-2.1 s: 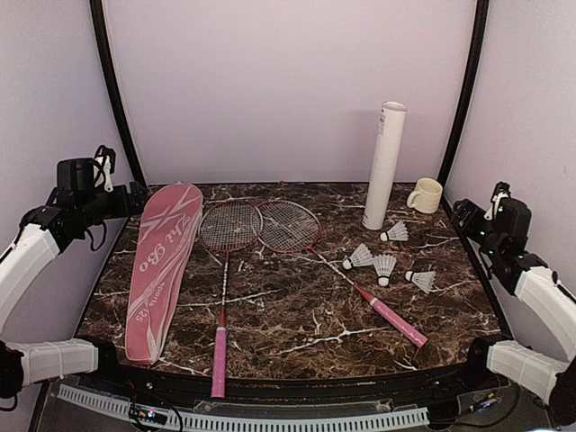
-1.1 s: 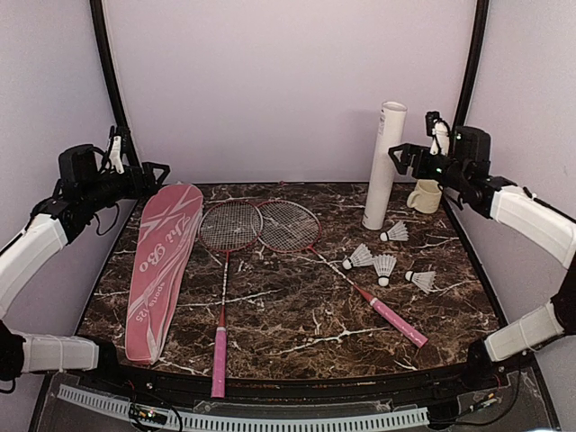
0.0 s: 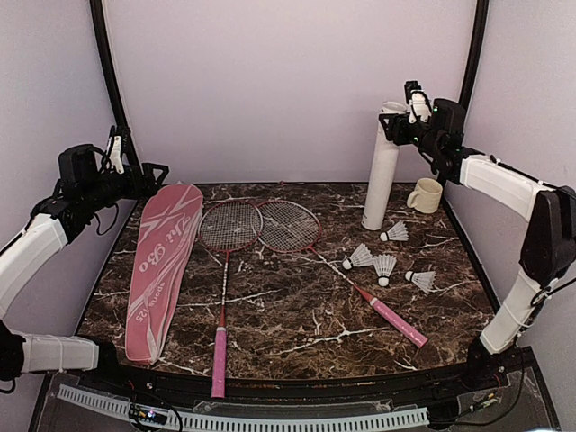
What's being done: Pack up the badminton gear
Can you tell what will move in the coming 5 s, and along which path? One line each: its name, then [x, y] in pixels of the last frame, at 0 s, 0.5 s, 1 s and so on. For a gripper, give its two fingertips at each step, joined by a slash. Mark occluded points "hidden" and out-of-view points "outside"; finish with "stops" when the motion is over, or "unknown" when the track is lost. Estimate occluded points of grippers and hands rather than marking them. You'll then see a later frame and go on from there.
white shuttlecock tube: [384, 166] [384, 147] [352, 161] [300, 207] [283, 215] [266, 222] [261, 227] [251, 242] [244, 263] [240, 271] [240, 272]
clear plastic tube lid: [394, 106] [407, 85] [385, 92] [333, 127] [317, 135] [302, 142] [301, 149] [304, 183] [312, 233] [311, 246] [311, 247]
robot's left gripper: [141, 170]/[168, 169] [143, 170]/[170, 170] [204, 182]/[226, 195] [255, 187]/[275, 209] [272, 202]/[288, 223] [275, 202]/[287, 218] [274, 209]/[284, 224] [260, 218]/[271, 237] [253, 259]/[259, 286] stops
robot's right gripper: [379, 117]/[399, 115] [388, 90]/[408, 90] [356, 117]/[374, 117] [313, 141]/[330, 141] [285, 158]/[302, 157] [282, 156]/[298, 156] [278, 160]/[304, 159] [334, 167]/[359, 164] [335, 220]/[347, 217] [320, 245]/[327, 241] [316, 245]/[319, 244]

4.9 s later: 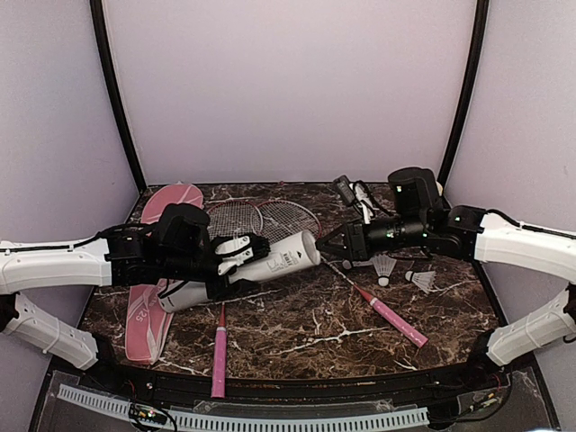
white shuttlecock tube: [240, 272] [241, 272] [242, 271] [237, 270] [230, 259] [225, 253] [227, 256] [229, 257] [230, 259] [230, 260] [232, 265]
clear plastic tube lid: [311, 247] [311, 247] [313, 247] [326, 238] [332, 270] [334, 297] [328, 316] stops
white shuttlecock: [358, 257] [358, 257] [358, 257] [358, 257] [358, 257] [358, 257] hidden [358, 257] [358, 257] [358, 258] [360, 244]
robot's left gripper: [253, 259]/[259, 287] [253, 260]/[259, 287] [253, 258]/[259, 285] [251, 256]/[258, 283] [246, 253]/[253, 280] [236, 238]/[246, 266] [236, 239]/[246, 267] [238, 241]/[247, 269] [240, 245]/[249, 272] stops
robot's right gripper: [316, 246]/[320, 244] [313, 246]/[316, 245] [317, 242]/[317, 242] [332, 236]/[333, 235] [344, 234]/[344, 234] [341, 301]/[342, 301] [338, 306]/[343, 304] [356, 252]/[370, 252] [359, 242]/[372, 243] [359, 250]/[369, 251] [359, 248]/[360, 249]

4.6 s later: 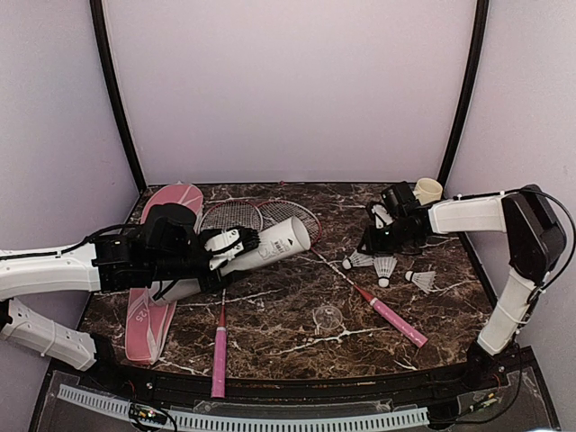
white shuttlecock: [358, 258] [361, 239] [354, 221] [330, 213] [319, 217] [310, 224] [299, 230] [294, 234] [288, 239] hidden hidden
robot's right gripper: [359, 249]/[366, 250] [359, 247]/[359, 248] [363, 202]/[363, 202] [331, 204]/[331, 204] [327, 208]/[327, 208] [316, 224]/[316, 224] [308, 234]/[308, 234] [300, 236]/[300, 236] [292, 241]/[292, 241] [292, 242]/[294, 242] [336, 205]/[349, 203]

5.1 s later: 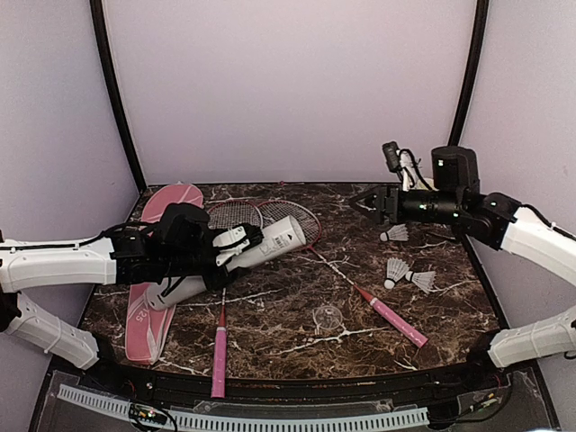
white shuttlecock: [395, 272] [395, 272] [395, 272] [395, 272] [395, 273] [394, 274] [393, 267] [376, 251] [368, 255] [365, 268] [365, 273]
robot's right gripper: [350, 202]/[365, 202] [388, 231]/[408, 237] [384, 247]/[403, 249] [389, 257]/[401, 258] [391, 258]/[399, 258] [392, 258]/[397, 259] [389, 254]/[389, 254] [376, 233]/[376, 233] [369, 236]/[369, 236] [371, 256]/[375, 258] [369, 269]/[374, 271]

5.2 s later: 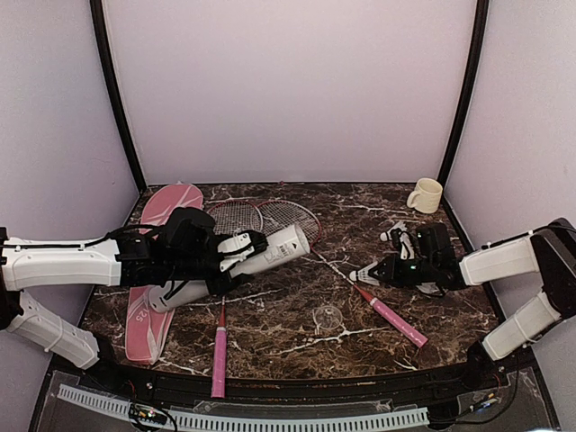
white shuttlecock: [365, 274] [367, 274] [374, 260] [347, 226] [328, 244] [313, 247] [302, 249] [296, 251] stops
robot's right gripper: [369, 273]/[373, 274] [369, 275]/[371, 275] [376, 258]/[376, 258] [354, 221]/[354, 221] [335, 241]/[335, 241] [323, 249]/[323, 249] [308, 254]/[308, 254] [300, 255]/[300, 255] [294, 254]/[294, 254] [304, 242]/[306, 241] [362, 217]/[374, 218]

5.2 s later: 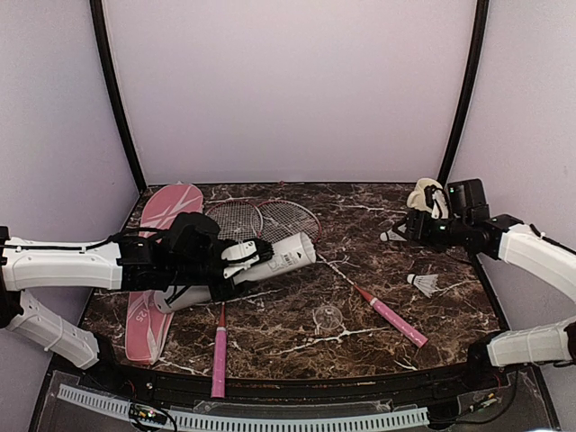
white shuttlecock: [423, 283] [423, 283] [423, 283] [423, 282] [415, 268] [385, 239] [340, 232] [318, 249] [311, 255] [305, 259] [298, 262]
robot's right gripper: [393, 228]/[411, 236] [430, 257]/[449, 273] [427, 267]/[436, 276] [427, 270]/[432, 276] [425, 268]/[425, 268] [392, 229]/[392, 229] [339, 230]/[339, 230] [320, 242]/[321, 242] [313, 257]/[313, 257] [308, 263]/[308, 263] [300, 266]/[301, 266]

